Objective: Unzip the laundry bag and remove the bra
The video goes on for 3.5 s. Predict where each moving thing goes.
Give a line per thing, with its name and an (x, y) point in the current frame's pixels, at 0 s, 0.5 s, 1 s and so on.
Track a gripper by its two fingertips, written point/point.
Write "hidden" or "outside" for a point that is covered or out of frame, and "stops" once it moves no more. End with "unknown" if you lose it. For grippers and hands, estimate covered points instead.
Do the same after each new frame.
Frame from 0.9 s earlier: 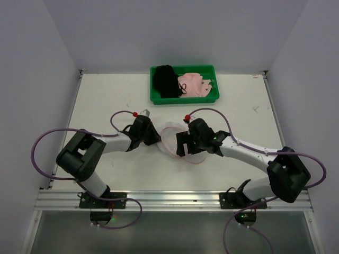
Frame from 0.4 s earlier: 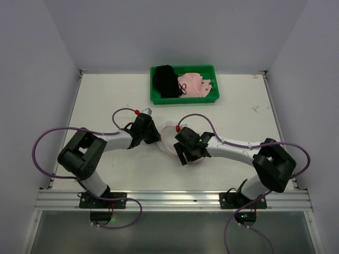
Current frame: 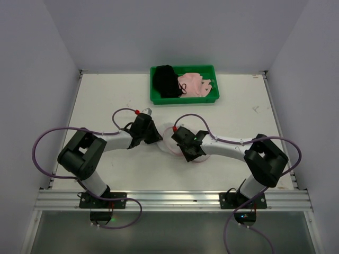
white mesh laundry bag with pink trim: (183, 143) (172, 136) (171, 141) (174, 146) (180, 145) (184, 144) stops
robot's left gripper: (162, 139)/(162, 139) (162, 139)/(162, 139) (162, 142)/(162, 141) (157, 145)/(160, 143) (134, 147)/(148, 140) (125, 132)/(141, 126) (97, 121)/(113, 112) (73, 107)/(94, 99)
robot's right gripper: (189, 157)/(192, 156) (178, 139)/(178, 139) (164, 146)/(164, 146) (161, 153)/(161, 153) (158, 154)/(165, 152) (152, 131)/(168, 126) (230, 96)/(249, 102) (264, 109)/(286, 115)

